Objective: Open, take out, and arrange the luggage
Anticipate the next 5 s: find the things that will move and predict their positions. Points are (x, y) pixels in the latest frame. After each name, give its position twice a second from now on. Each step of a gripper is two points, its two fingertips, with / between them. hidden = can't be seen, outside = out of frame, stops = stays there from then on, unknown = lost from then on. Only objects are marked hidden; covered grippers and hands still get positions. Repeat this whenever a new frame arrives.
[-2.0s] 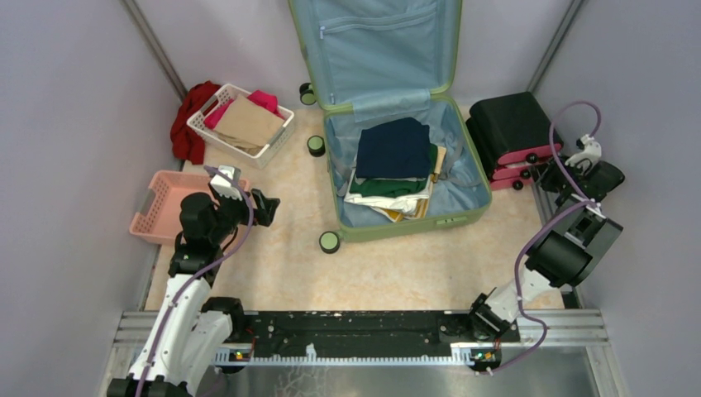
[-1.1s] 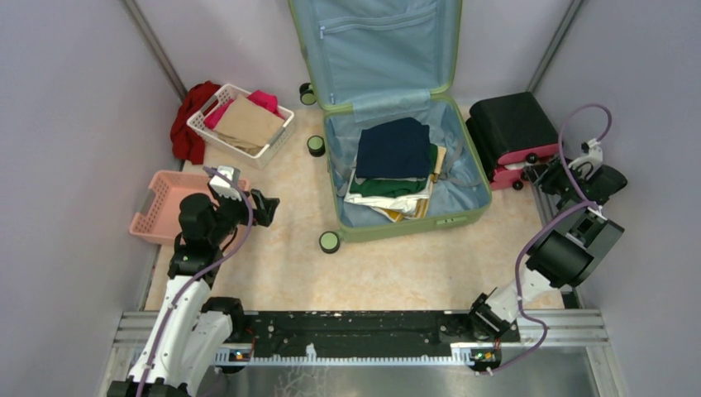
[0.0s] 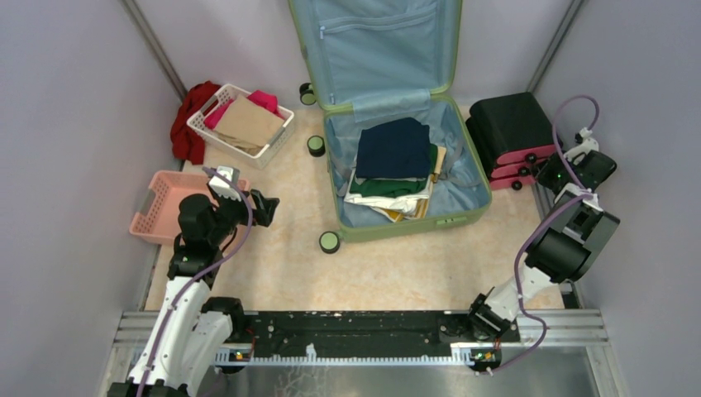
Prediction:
wooden-handled brush: (439, 165) (439, 165) (439, 165) (439, 165) (439, 165) (439, 165) (439, 165) (439, 165) (439, 164) (439, 163) (447, 151)
pink drawer with black knob: (513, 180) (513, 180) (513, 180) (515, 183) (519, 188) stops
right gripper: (531, 167)/(536, 178) (523, 179)/(526, 191) (516, 178)/(519, 189) (518, 188)/(522, 196) (519, 190)/(525, 201) (515, 171)/(523, 187) (487, 151)/(502, 171) (459, 152)/(469, 167) (441, 157)/(448, 167) (438, 159)/(444, 164) (444, 148)/(451, 154)

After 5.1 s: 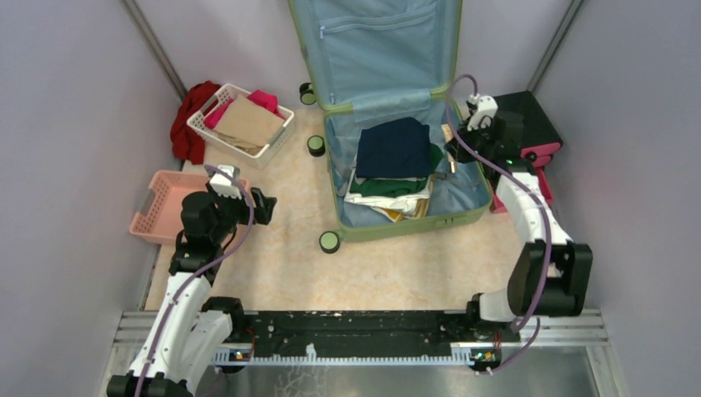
wooden-handled brush: (449, 148) (503, 171) (526, 193) (521, 193) (510, 188) (507, 184) (507, 184) (507, 184) hidden hidden hidden
pink drawer with black knob: (520, 192) (520, 192) (520, 192) (520, 192) (520, 192) (520, 192) (520, 192) (520, 192) (518, 188) (515, 182) (513, 177)
right gripper: (446, 145)/(452, 151) (501, 169)/(505, 177) (523, 192)/(525, 200) (526, 188)/(530, 201) (528, 179)/(532, 196) (531, 177)/(535, 194) (530, 193)/(535, 207) (529, 209)/(535, 220) (526, 206)/(531, 216) (521, 196)/(527, 206) (517, 187)/(523, 196)

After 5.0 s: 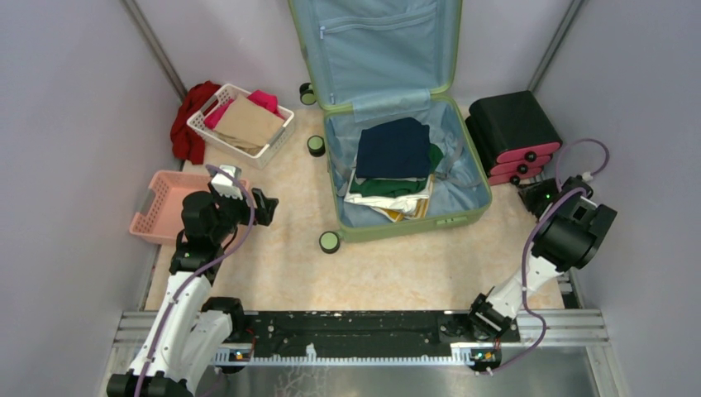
pink plastic basket: (191, 211) (191, 211) (191, 211) (191, 211) (191, 211) (194, 211) (222, 212) (261, 221) (263, 224) stops
left gripper: (278, 201)/(269, 225) (278, 199)/(269, 224) (275, 197)/(266, 220) (269, 199)/(254, 211) (262, 200)/(245, 203) (258, 198)/(244, 200) (277, 204)/(268, 210) (314, 228)/(303, 235) (322, 221)/(311, 240) (327, 189)/(324, 221) (322, 154)/(342, 181)
right gripper: (517, 188)/(522, 196) (520, 185)/(526, 197) (509, 185)/(515, 199) (471, 181)/(470, 198) (439, 179)/(433, 197) (439, 179)/(433, 197) (439, 179)/(433, 197) (439, 179)/(433, 197) (439, 179)/(433, 197) (435, 170)/(428, 189) (425, 147)/(415, 169)

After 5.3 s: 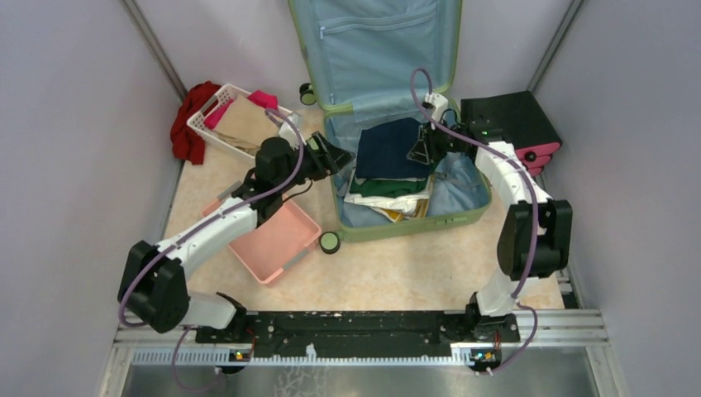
left gripper: (319, 133)/(353, 157) (338, 131)/(369, 157) (346, 131)/(376, 161) (352, 130)/(382, 160) (361, 142)/(381, 162) (373, 158)/(379, 164) (366, 158)/(370, 164) (360, 154)/(361, 162) (359, 152)/(358, 164) (355, 148)/(351, 171) (362, 142)/(352, 169)
right gripper: (419, 134)/(407, 157) (421, 134)/(411, 163) (422, 133)/(412, 163) (423, 133)/(413, 163) (423, 134)/(413, 163) (425, 138)/(412, 166) (416, 153)/(404, 174) (381, 170)/(385, 181) (369, 167)/(374, 178) (371, 164)/(378, 174) (382, 164)/(390, 175)

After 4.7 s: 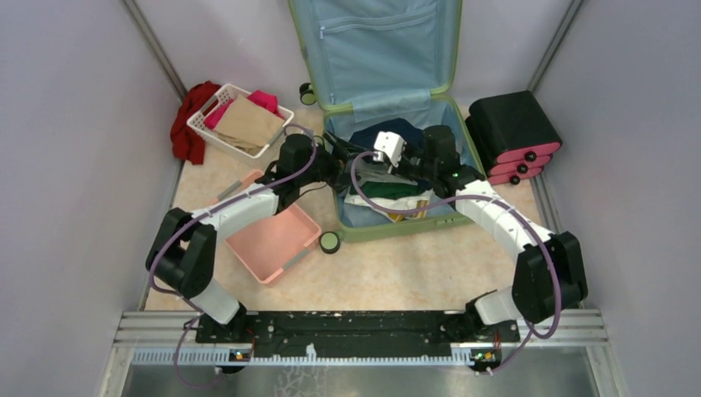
navy folded garment: (390, 147) (392, 150) (392, 153) (386, 154) (349, 154) (305, 165) (272, 185) (267, 209) (263, 223) (267, 229) (269, 233)
left gripper: (353, 146)/(346, 175) (366, 140)/(355, 166) (366, 141)/(360, 154) (362, 139)/(360, 143) (326, 135)/(323, 140) (283, 148)/(279, 154) (251, 171)/(248, 178) (246, 200)/(244, 208) (246, 221)/(241, 231) (247, 211)/(238, 232) (237, 201)/(228, 226)
right gripper: (377, 162)/(386, 173) (384, 165)/(393, 176) (391, 167)/(399, 177) (390, 171)/(398, 179) (355, 174)/(363, 181) (308, 186)/(317, 192) (273, 206)/(281, 212) (266, 233)/(275, 238) (266, 251)/(275, 255) (265, 251)/(277, 257) (270, 236)/(291, 240)

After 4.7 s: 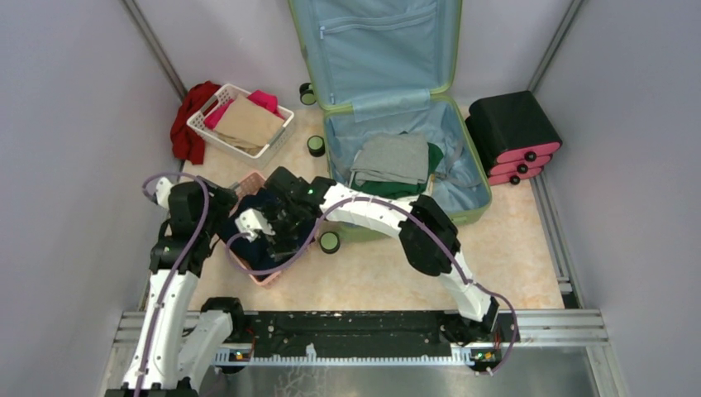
left gripper: (238, 192)/(228, 218) (237, 207)/(228, 231) (246, 220)/(236, 243) (244, 205)/(230, 233) (257, 188)/(238, 217) (280, 185)/(256, 212) (288, 194)/(259, 220) (288, 196)/(258, 223) (292, 198)/(263, 226) (309, 188)/(285, 215) (336, 168)/(320, 194)
right gripper: (264, 242)/(278, 253) (274, 231)/(299, 232) (273, 245)/(292, 244) (279, 235)/(298, 237) (314, 203)/(330, 211) (352, 172)/(364, 185) (356, 170)/(366, 180) (357, 169)/(364, 175) (360, 159)/(366, 164) (368, 148)/(373, 154) (378, 141)/(383, 147)

